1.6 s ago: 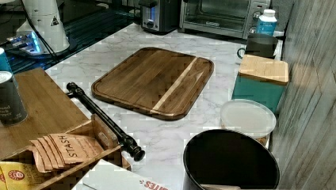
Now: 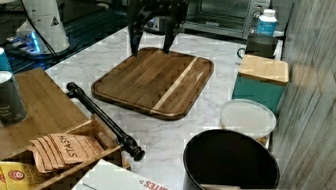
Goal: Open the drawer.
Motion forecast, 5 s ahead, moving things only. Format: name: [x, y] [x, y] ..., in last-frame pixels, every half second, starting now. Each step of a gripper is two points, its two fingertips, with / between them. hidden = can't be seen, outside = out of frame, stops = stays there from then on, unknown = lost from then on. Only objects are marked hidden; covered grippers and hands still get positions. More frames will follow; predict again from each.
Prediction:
wooden drawer with black handle: [78, 135] [78, 135] [78, 135] [78, 135] [78, 135] [78, 135] [78, 135] [78, 135] [78, 135] [90, 129] [101, 124]
black two-finger robot gripper: [134, 56]/[166, 52] [103, 73]/[144, 70] [72, 91]/[122, 88] [85, 101]/[130, 96] [98, 111]/[138, 105] [101, 116]/[140, 111] [97, 117]/[136, 114] [89, 121]/[130, 122] [88, 123]/[125, 125] [100, 119]/[135, 120] [111, 115]/[144, 116]

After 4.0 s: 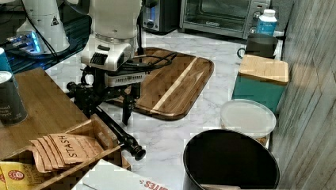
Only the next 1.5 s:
wooden drawer with black handle: [78, 135] [90, 129] [101, 124] [110, 120]
black two-finger robot gripper: [88, 123]/[125, 125] [100, 119]/[135, 120] [111, 115]/[144, 116] [120, 112]/[151, 112]

